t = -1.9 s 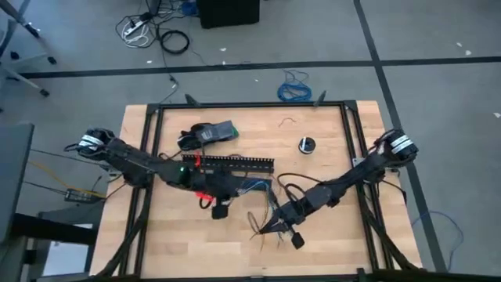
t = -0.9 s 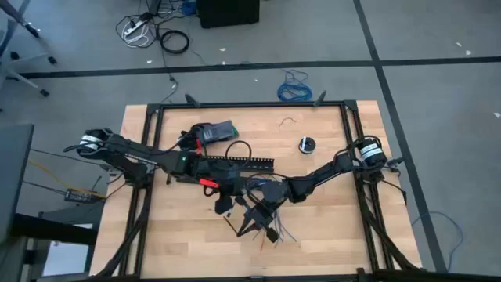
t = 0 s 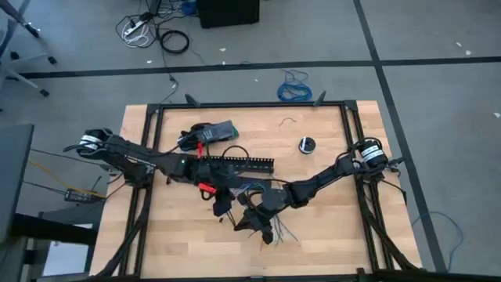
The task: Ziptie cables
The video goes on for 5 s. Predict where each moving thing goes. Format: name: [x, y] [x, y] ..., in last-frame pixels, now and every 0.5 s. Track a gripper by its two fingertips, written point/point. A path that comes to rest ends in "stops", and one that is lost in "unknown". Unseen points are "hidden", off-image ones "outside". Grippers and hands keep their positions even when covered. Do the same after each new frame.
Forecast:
black zip tie: [232, 220] [231, 218] [232, 216] [233, 213] [233, 207] [233, 207] [233, 207] [234, 205] [235, 208] stops
left gripper: [261, 186]/[261, 190] [253, 187]/[252, 193] [229, 190]/[230, 200] [212, 196]/[215, 209] [221, 210]/[226, 218] [225, 209]/[230, 216] [229, 208]/[233, 215] [231, 210]/[235, 215] [230, 214]/[231, 217] [227, 217]/[227, 222] [227, 212]/[229, 223]
right gripper: [233, 229]/[235, 230] [233, 227]/[234, 230] [233, 223]/[235, 225] [234, 218]/[236, 219] [235, 211]/[235, 214] [233, 211]/[234, 213] [233, 211]/[234, 213] [233, 211]/[234, 213] [235, 217]/[236, 219] stops

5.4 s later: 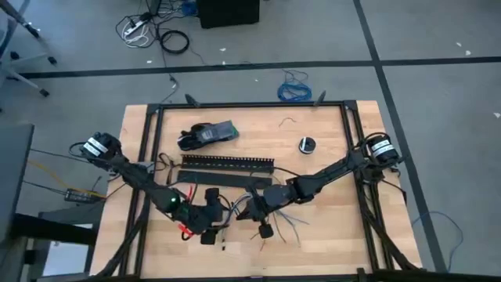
multicolored wire bundle: [254, 216] [254, 216] [253, 216] [253, 216] [252, 216] [248, 218] [244, 219] [245, 221] stops
black zip tie: [236, 210] [236, 209] [237, 208] [238, 207] [240, 204] [242, 205] [242, 210] [245, 209] stops
left gripper: [228, 208]/[229, 225] [226, 207]/[228, 221] [227, 209]/[229, 220] [230, 214]/[232, 221] [229, 218]/[230, 221] [218, 219]/[219, 221] [209, 220]/[210, 223] [211, 227]/[211, 229] [213, 231]/[213, 235] [219, 224]/[219, 238] [229, 210]/[229, 226]

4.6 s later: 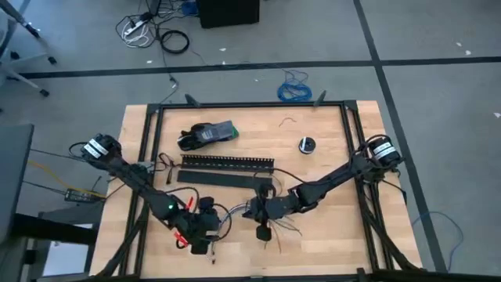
left gripper: [220, 223]/[220, 238] [231, 207]/[231, 223] [236, 199]/[237, 214] [239, 198]/[240, 213] [242, 200]/[243, 211] [243, 202]/[243, 210] [243, 202]/[243, 208] [244, 202]/[244, 206] [245, 202]/[245, 204] stops
right gripper: [242, 215]/[242, 217] [240, 214]/[240, 216] [238, 208]/[238, 211] [236, 206]/[236, 209] [236, 205]/[236, 208] [236, 205]/[236, 207] [237, 204]/[237, 207] [237, 203]/[237, 206] [237, 203]/[237, 205] [238, 201]/[238, 204] [240, 199]/[240, 202]

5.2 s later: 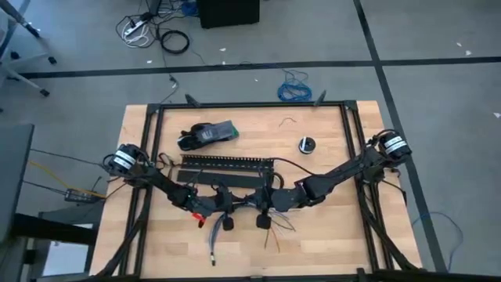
black zip tie: [246, 201] [247, 200] [248, 199] [247, 197] [247, 196] [248, 195] [248, 195] [249, 194] [249, 193] [250, 191] [254, 184]
left gripper: [247, 201]/[247, 203] [248, 201]/[248, 203] [250, 200]/[250, 202] [248, 201]/[248, 204] [249, 201]/[249, 204] [249, 201]/[249, 203] [250, 200]/[250, 203] [250, 200]/[250, 202] [251, 199]/[251, 201] [252, 196]/[252, 199] [256, 193]/[256, 195]
right gripper: [241, 198]/[240, 203] [246, 194]/[244, 203] [250, 190]/[247, 199] [256, 180]/[254, 186] [258, 188]/[257, 190] [258, 193]/[257, 194] [256, 196]/[256, 197] [255, 194]/[255, 196] [256, 193]/[256, 195] [254, 191]/[254, 194] [253, 178]/[253, 188]

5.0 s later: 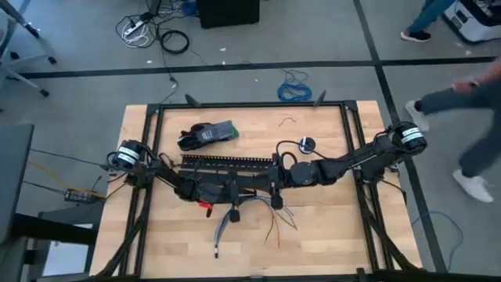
black zip tie: [254, 184] [254, 184] [254, 182] [254, 179] [254, 173] [254, 167] [255, 161] [257, 164] [258, 165] [259, 168] [261, 173]
right gripper: [253, 178]/[253, 188] [253, 178]/[253, 186] [252, 175]/[252, 180] [251, 171]/[251, 174] [252, 160]/[252, 163] [252, 147]/[252, 149] [253, 134]/[253, 137] [254, 124]/[254, 127] [268, 132]/[268, 135] [276, 151]/[276, 153] [276, 169]/[276, 172]

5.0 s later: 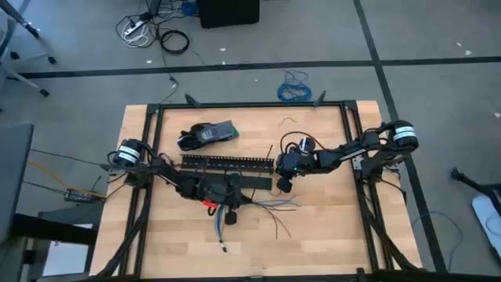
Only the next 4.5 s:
left gripper: [253, 201]/[253, 202] [253, 201]/[253, 202] [254, 198]/[254, 201] [255, 195]/[256, 201] [256, 193]/[257, 201] [257, 193]/[258, 201] [257, 193]/[258, 201] [260, 202]/[259, 209] [249, 198]/[247, 205] [244, 198]/[242, 205]
right gripper: [276, 169]/[276, 172] [275, 175]/[275, 179] [275, 172]/[274, 179] [276, 173]/[275, 179] [276, 174]/[276, 180] [274, 174]/[273, 179] [270, 175]/[270, 177] [269, 180]/[269, 183] [268, 186]/[268, 188] [259, 192]/[259, 195]

